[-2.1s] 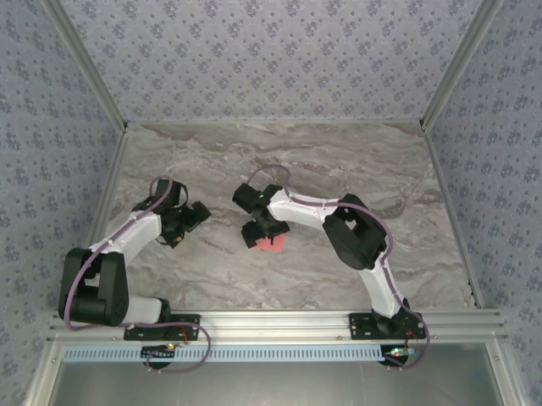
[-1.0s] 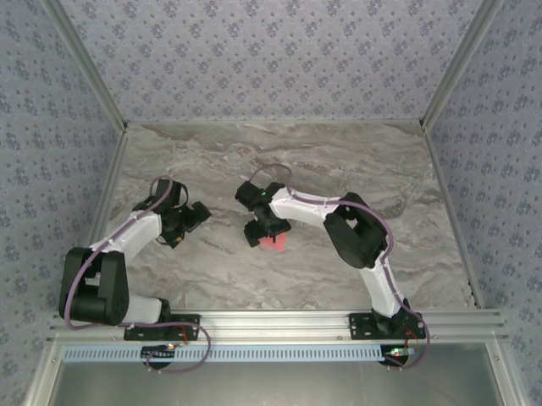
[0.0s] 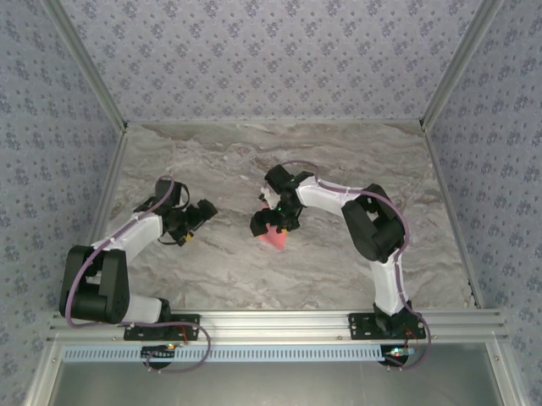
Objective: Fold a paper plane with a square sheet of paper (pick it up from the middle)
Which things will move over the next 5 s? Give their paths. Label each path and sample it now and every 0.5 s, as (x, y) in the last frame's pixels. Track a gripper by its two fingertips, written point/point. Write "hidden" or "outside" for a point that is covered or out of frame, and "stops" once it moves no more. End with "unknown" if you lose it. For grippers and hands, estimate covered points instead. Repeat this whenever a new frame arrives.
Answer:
robot's left gripper: (193, 234)/(213, 215) (200, 231)/(220, 213) (201, 231)/(222, 213) (202, 232)/(222, 214) (219, 234)/(237, 218) (241, 235)/(250, 226) (250, 233)/(253, 230) (252, 234)/(254, 231) (249, 231)/(252, 228) (228, 229)/(234, 221) (220, 229)/(227, 219)
robot's right gripper: (257, 236)/(279, 233) (258, 234)/(279, 233) (257, 241)/(279, 233) (265, 242)/(281, 234) (265, 236)/(280, 234) (264, 233)/(280, 234) (265, 233)/(280, 234) (263, 232)/(280, 234) (262, 235)/(280, 232) (264, 243)/(280, 231) (253, 246)/(267, 238)

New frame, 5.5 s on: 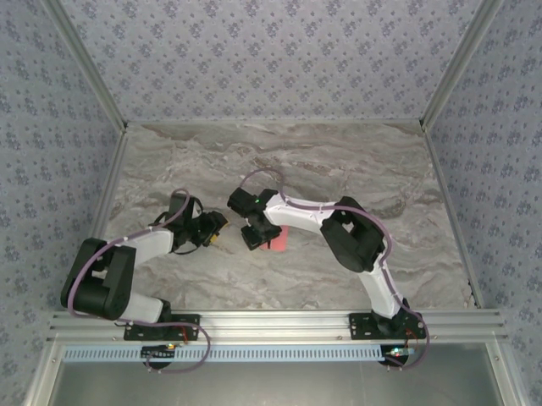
robot's left gripper: (218, 233)/(226, 223) (218, 234)/(226, 224) (220, 233)/(227, 224) (221, 232)/(229, 222) (221, 232)/(229, 222) (219, 235)/(229, 223) (228, 233)/(240, 220) (241, 233)/(254, 221) (259, 238)/(268, 230) (259, 242)/(269, 235) (261, 242)/(270, 236)
robot's right gripper: (255, 244)/(267, 238) (259, 243)/(267, 238) (258, 240)/(268, 238) (258, 240)/(268, 238) (257, 240)/(268, 237) (263, 228)/(284, 218) (276, 201)/(289, 199) (279, 201)/(290, 200) stops

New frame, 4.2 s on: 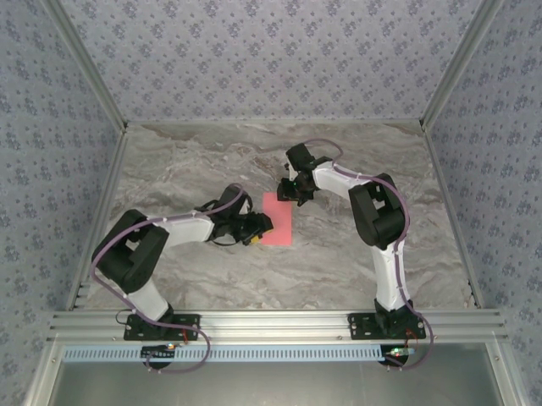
robot's left gripper: (262, 237)/(271, 229) (259, 242)/(269, 236) (261, 242)/(271, 236) (264, 239)/(274, 234) (267, 236)/(274, 232) (263, 232)/(270, 228) (263, 230)/(270, 226) (267, 228)/(275, 223) stops
robot's right gripper: (281, 200)/(290, 201) (281, 200)/(290, 200) (281, 200)/(291, 200) (281, 200)/(290, 200) (281, 200)/(291, 201) (281, 200)/(291, 201) (281, 200)/(291, 201) (281, 200)/(291, 201) (280, 201)/(291, 202) (284, 208)/(300, 207) (273, 232)/(287, 223)

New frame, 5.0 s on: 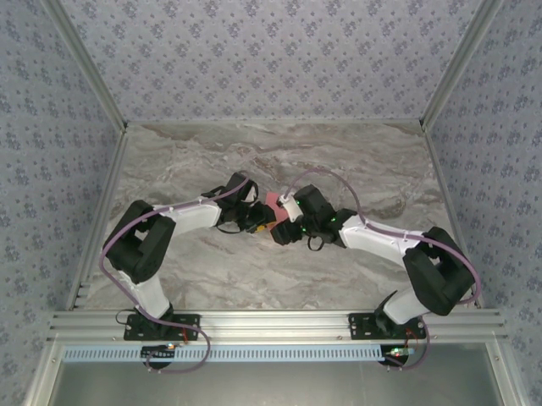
robot's left gripper: (267, 226)/(274, 222) (268, 226)/(274, 221) (267, 226)/(274, 221) (253, 221)/(265, 213) (259, 228)/(266, 221) (264, 230)/(271, 224) (264, 231)/(271, 225) (264, 230)/(270, 225) (255, 222)/(261, 218) (266, 228)/(269, 226) (268, 232)/(271, 230)
robot's right gripper: (273, 232)/(286, 223) (272, 234)/(280, 227) (276, 232)/(281, 228) (278, 229)/(284, 225) (278, 229)/(283, 226) (274, 229)/(283, 224) (272, 226)/(280, 222) (273, 226)/(278, 224) (281, 221)/(281, 221) (280, 224)/(280, 224) (275, 226)/(280, 226)

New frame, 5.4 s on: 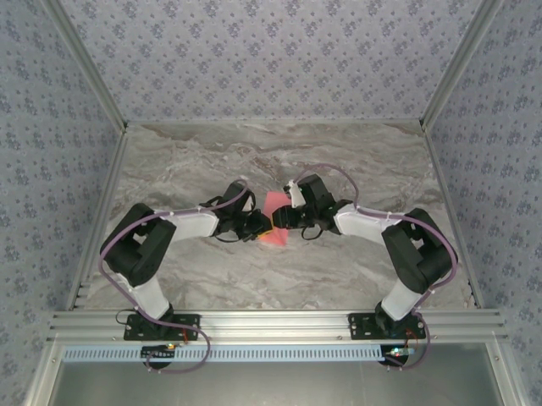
robot's left gripper: (268, 232)/(271, 230) (268, 232)/(271, 230) (267, 228)/(271, 226) (272, 223)/(276, 220) (275, 223)/(278, 221) (276, 222)/(280, 220) (277, 225)/(280, 223) stops
robot's right gripper: (272, 221)/(278, 220) (271, 220)/(274, 220) (281, 222)/(281, 222) (287, 227)/(287, 227) (285, 224)/(285, 224) (285, 224)/(285, 224) (285, 223)/(285, 223) (285, 224)/(285, 224) (285, 224)/(286, 224) (286, 223)/(286, 223) (288, 218)/(291, 218)

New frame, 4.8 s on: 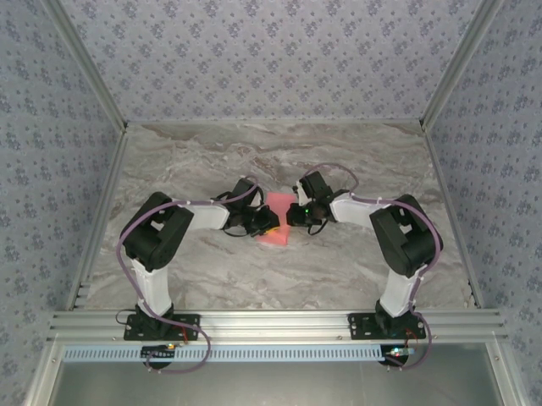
robot's left gripper: (276, 228)/(279, 227) (276, 228)/(279, 227) (275, 226)/(278, 225) (272, 221)/(274, 219) (264, 219)/(267, 217) (255, 208)/(258, 207) (269, 220)/(269, 220) stops
robot's right gripper: (288, 221)/(291, 221) (284, 217)/(284, 217) (284, 222)/(285, 222) (284, 222)/(284, 222) (283, 222)/(283, 222) (282, 221)/(282, 221) (282, 221)/(282, 221) (279, 215)/(280, 215) (271, 232)/(272, 232) (276, 237)/(276, 237) (277, 238)/(277, 238)

